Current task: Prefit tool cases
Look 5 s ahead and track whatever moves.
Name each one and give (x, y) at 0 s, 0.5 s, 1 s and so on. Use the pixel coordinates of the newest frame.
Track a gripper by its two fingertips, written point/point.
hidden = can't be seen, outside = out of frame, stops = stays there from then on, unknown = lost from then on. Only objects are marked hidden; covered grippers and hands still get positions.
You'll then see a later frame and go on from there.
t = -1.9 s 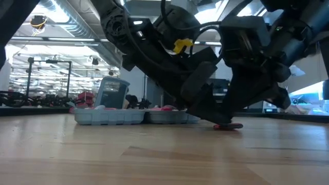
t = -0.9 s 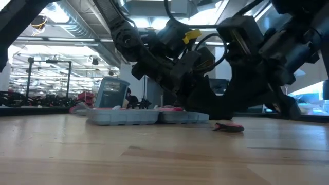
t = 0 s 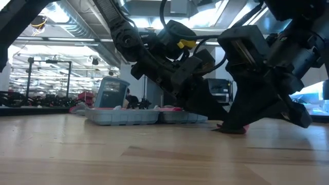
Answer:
red and black pliers: (231, 129) (242, 128) (243, 128) (244, 129) (246, 128) (243, 128) (241, 127) stops
robot's left gripper: (225, 119)/(225, 119) (225, 114)/(225, 114) (225, 114)/(225, 114) (224, 114)/(224, 114) (224, 114)/(224, 114) (223, 111)/(223, 111) (207, 87)/(207, 87) (174, 45)/(174, 45) (145, 48)/(145, 48) (127, 63)/(127, 63) (108, 78)/(108, 78)
robot's right gripper: (236, 144)/(236, 144) (235, 119)/(235, 119) (230, 123)/(230, 123) (228, 110)/(228, 110) (233, 130)/(233, 130) (232, 126)/(233, 126) (230, 75)/(234, 81) (226, 62)/(237, 82) (238, 89)/(252, 99) (216, 107)/(243, 116) (203, 105)/(233, 104)

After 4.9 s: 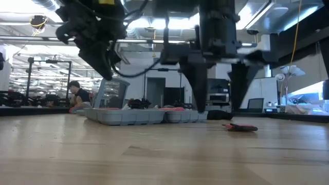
red and black pliers: (241, 127) (241, 127) (243, 127) (244, 127) (243, 127) (240, 128) (236, 128) (235, 128) (231, 127) (232, 127) (236, 127)
robot's left gripper: (110, 80)/(110, 80) (115, 74)/(115, 74) (116, 74)/(116, 74) (118, 73)/(118, 73) stops
robot's right gripper: (207, 113)/(237, 112) (209, 118)/(242, 117) (217, 121)/(248, 119) (232, 131)/(262, 128) (222, 137)/(250, 134) (229, 139)/(250, 137) (236, 138)/(243, 137) (227, 135)/(246, 133) (215, 118)/(237, 117) (213, 118)/(237, 119) (219, 131)/(243, 131)

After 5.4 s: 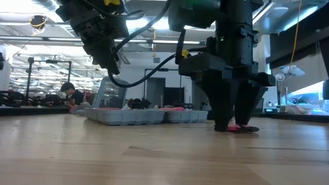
red and black pliers: (237, 128) (238, 128) (238, 128) (238, 128) (238, 128) (238, 128) (239, 128) (241, 127) (243, 117) (216, 103) (167, 88)
robot's left gripper: (118, 73)/(118, 73) (113, 75)/(113, 75) (113, 75)/(113, 75) (113, 75)/(113, 75) (113, 75)/(113, 75) (113, 75)/(113, 75) (113, 75)/(113, 75) (113, 75)/(113, 75) (113, 76)/(113, 76) (116, 64)/(116, 64) (98, 73)/(98, 73)
robot's right gripper: (226, 133)/(244, 131) (230, 131)/(246, 130) (230, 132)/(248, 131) (228, 134)/(246, 132) (236, 141)/(248, 139) (237, 141)/(249, 139) (233, 132)/(245, 131) (235, 130)/(246, 129) (238, 122)/(248, 122) (220, 105)/(231, 107) (153, 86)/(165, 93)

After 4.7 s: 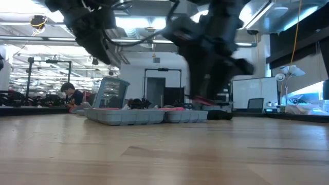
red and black pliers: (202, 100) (150, 82) (135, 70) (131, 80) (121, 87) (119, 93) (108, 108) stops
open gray tool case: (145, 116) (145, 116) (145, 116) (145, 116) (145, 116) (145, 116) (145, 116) (145, 116) (145, 116) (145, 116) (128, 113)
robot's left gripper: (110, 63)/(110, 63) (88, 83)/(88, 83) (76, 96)/(76, 96) (54, 106)/(54, 106) (61, 104)/(61, 104) (59, 103)/(59, 103) (59, 103)/(59, 103) (61, 103)/(61, 103) (53, 114)/(53, 114) (63, 117)/(63, 117) (83, 116)/(83, 116)
robot's right gripper: (197, 100)/(210, 104) (143, 79)/(153, 87) (128, 66)/(137, 76) (127, 81)/(136, 90) (116, 81)/(126, 90) (112, 88)/(124, 100) (104, 76)/(117, 94) (134, 83)/(142, 88) (177, 99)/(177, 99) (176, 111)/(176, 111) (180, 115)/(180, 115)

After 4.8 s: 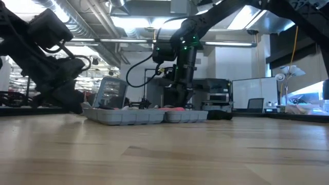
red and black pliers: (108, 108) hidden (66, 108) (67, 108) (67, 108) (69, 108) (72, 108) (79, 108) (87, 108) stops
open gray tool case: (145, 116) (103, 108) (99, 116) (101, 119) (101, 119) (103, 119) (106, 119) (113, 119) (120, 119) stops
robot's left gripper: (81, 112)/(81, 112) (82, 117)/(82, 117) (79, 116)/(79, 116) (77, 109)/(77, 109) (71, 104)/(71, 104) (69, 105)/(69, 105) (69, 105)/(69, 105) (68, 106)/(68, 106) (68, 106)/(68, 106) (66, 103)/(66, 103) (52, 91)/(52, 91)
robot's right gripper: (179, 113)/(179, 113) (180, 119)/(180, 119) (189, 121)/(189, 121) (199, 106)/(199, 106) (148, 91)/(148, 91) (148, 111)/(148, 111) (150, 99)/(150, 99) (153, 113)/(153, 113) (192, 102)/(192, 102) (191, 102)/(191, 102) (112, 59)/(112, 59)

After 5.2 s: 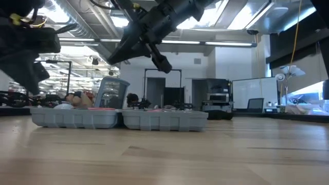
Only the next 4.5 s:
red and black pliers: (86, 108) (86, 108) (87, 108) (90, 108) (92, 108) (93, 108) (93, 108) (93, 108) (94, 108) (108, 109)
open gray tool case: (119, 119) (119, 119) (120, 118) (122, 118) (124, 119) (125, 119) (125, 119) (125, 119) (126, 119) (142, 119)
robot's left gripper: (40, 92)/(40, 92) (45, 113)/(45, 113) (53, 112)/(53, 112) (79, 92)/(79, 92) (101, 83)/(101, 83) (80, 71)/(80, 71) (56, 94)/(56, 94) (50, 93)/(50, 93) (55, 107)/(55, 107) (71, 117)/(71, 117)
robot's right gripper: (111, 63)/(111, 63) (148, 57)/(148, 57) (157, 37)/(157, 37) (157, 37)/(157, 37) (157, 36)/(157, 36) (155, 31)/(155, 31) (101, 58)/(101, 59) (92, 88)/(105, 102) (91, 95)/(104, 108) (93, 99)/(105, 112)

